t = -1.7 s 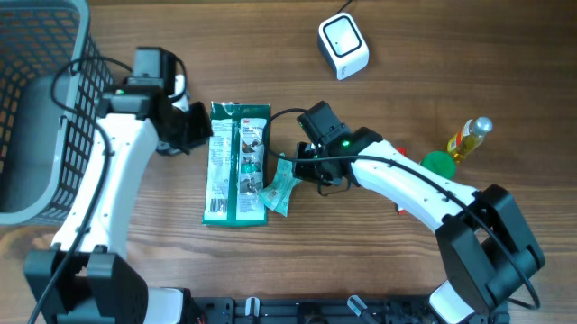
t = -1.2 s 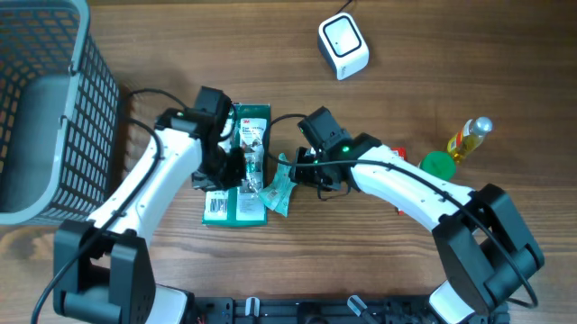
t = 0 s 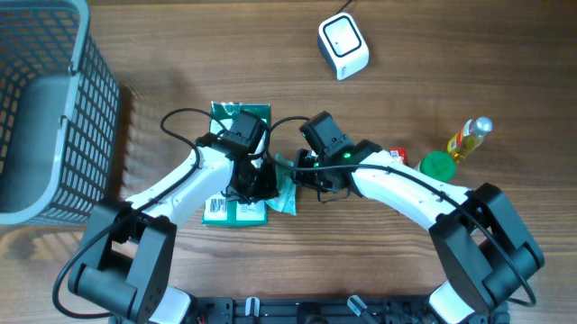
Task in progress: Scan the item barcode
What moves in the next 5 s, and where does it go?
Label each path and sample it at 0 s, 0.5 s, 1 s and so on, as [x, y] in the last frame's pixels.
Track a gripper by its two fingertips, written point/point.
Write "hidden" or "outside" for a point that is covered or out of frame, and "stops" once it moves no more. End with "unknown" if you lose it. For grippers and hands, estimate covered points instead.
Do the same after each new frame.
small teal packet: [282, 184] [284, 184] [286, 184] [287, 184] [287, 184] [291, 184] [291, 184] [292, 181] [292, 177] stops
robot's left gripper: [263, 197]/[275, 195] [264, 197]/[280, 194] [264, 198]/[282, 195] [269, 200]/[287, 197] [266, 201]/[292, 196] [266, 201]/[291, 197] [271, 195]/[291, 191] [274, 202]/[287, 199] [275, 196]/[289, 193] [266, 190]/[285, 184] [274, 184]/[289, 179]

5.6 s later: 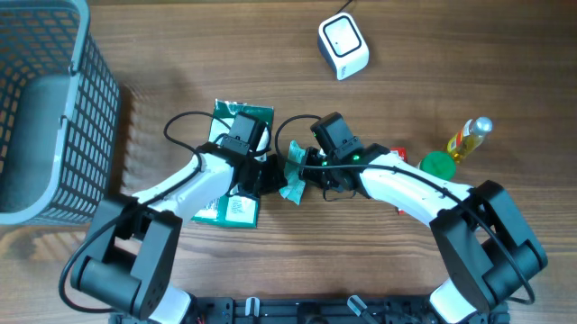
small teal packet: [293, 174] [293, 174] [294, 174] [295, 174] [295, 174] [299, 175] [312, 176] [315, 174] [311, 174] [312, 174] [316, 174]
robot's left gripper: [283, 184]/[283, 184] [283, 185]/[283, 185] [283, 185]/[283, 185] [283, 185]/[283, 185] [283, 185]/[283, 185] [285, 185]/[285, 185] [279, 186]/[279, 186] [270, 171]/[270, 171] [268, 172]/[268, 172] [277, 173]/[278, 173] [297, 176]/[297, 175]
robot's right gripper: [302, 174]/[303, 174] [304, 175]/[304, 175] [305, 175]/[306, 175] [303, 174]/[315, 178] [305, 171]/[314, 174] [313, 174]/[315, 175] [332, 172]/[333, 172] [327, 172]/[337, 175] [316, 191]/[335, 196] [325, 165]/[326, 165] [328, 158]/[328, 158]

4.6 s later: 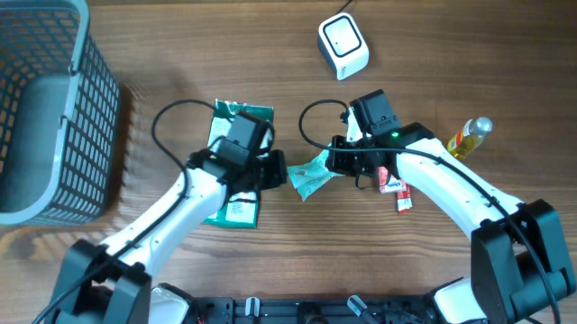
small teal packet: [313, 175] [317, 173] [320, 171] stops
robot's left gripper: [285, 173]/[285, 173] [300, 175]/[300, 175] [306, 185]/[306, 185] [313, 192]/[313, 192] [312, 194]/[312, 194] [311, 171]/[311, 171] [312, 172]/[312, 172] [312, 174]/[312, 174] [312, 174]/[312, 174] [309, 172]/[309, 172] [282, 155]/[282, 155]
robot's right gripper: [327, 163]/[328, 163] [328, 157]/[329, 157] [327, 152]/[327, 152] [328, 155]/[328, 155] [328, 154]/[329, 155] [329, 154]/[330, 154] [329, 154]/[330, 154] [333, 155]/[333, 155] [338, 159]/[339, 159] [338, 166]/[338, 166] [337, 166]/[337, 166]

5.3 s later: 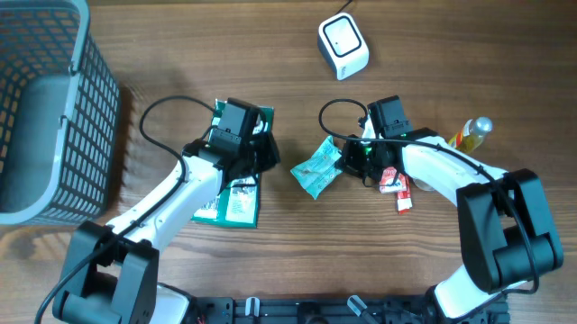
small teal packet: [319, 168] [319, 168] [317, 170] [308, 179] [299, 187] [301, 190] [303, 193] stops
robot's left gripper: [275, 156]/[275, 156] [275, 175]/[275, 175] [273, 175]/[274, 175] [272, 174]/[272, 174] [272, 168]/[272, 168] [298, 175]/[298, 175] [291, 164]/[291, 164] [271, 197]/[271, 197] [282, 197]/[282, 197] [287, 206]/[287, 206] [284, 210]/[284, 210]
robot's right gripper: [337, 166]/[337, 166] [336, 166]/[338, 166] [337, 169]/[338, 169] [321, 201]/[321, 201] [332, 177]/[332, 177] [341, 173]/[343, 173] [337, 173]/[339, 173] [319, 171]/[319, 171] [313, 174]/[313, 174] stops

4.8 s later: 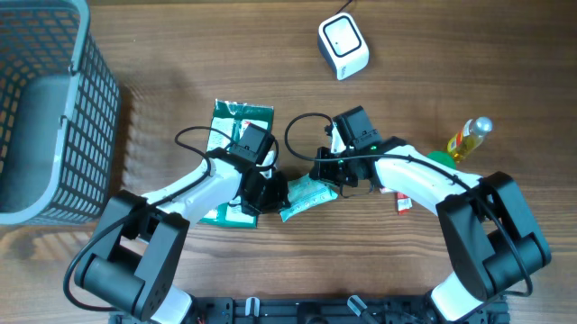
small teal packet: [307, 196] [307, 194] [301, 188] stops
robot's left gripper: [286, 208]/[286, 208] [279, 207]/[279, 207] [274, 193]/[274, 193] [270, 174]/[270, 174] [277, 176]/[277, 176] [286, 177]/[286, 177] [286, 177]/[287, 177] [287, 176]/[287, 176] [287, 176]/[287, 176] [287, 176]/[287, 176] [254, 142]/[254, 142]
robot's right gripper: [312, 175]/[312, 175] [312, 172]/[313, 173] [305, 160]/[328, 164] [314, 177]/[338, 181] [316, 184]/[339, 188] [315, 191]/[337, 195] [307, 191]/[325, 196] [305, 187]/[318, 194] [310, 186]/[316, 190] stops

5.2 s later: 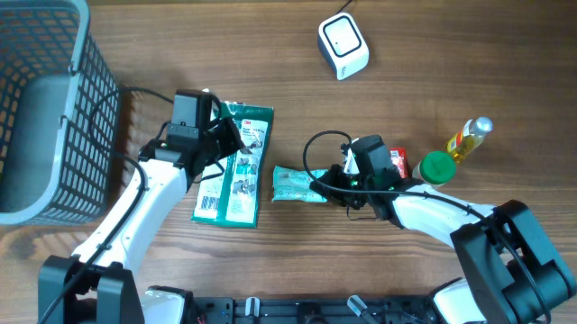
small teal packet: [300, 184] [300, 184] [301, 184] [301, 180] [308, 192] [313, 201] [325, 186] [344, 89] hidden [347, 18] [343, 31]
robot's left gripper: [237, 136]/[237, 136] [193, 153]/[225, 139] [188, 154]/[227, 137] stops
robot's right gripper: [313, 186]/[315, 188] [313, 186]/[315, 187] [313, 186]/[315, 187] [314, 179]/[316, 180] [325, 187]/[327, 186] [332, 200]/[334, 199] [343, 189]/[346, 188] [368, 65]/[372, 64] [367, 31]/[370, 29] [345, 15]/[347, 12] [337, 32]/[338, 29]

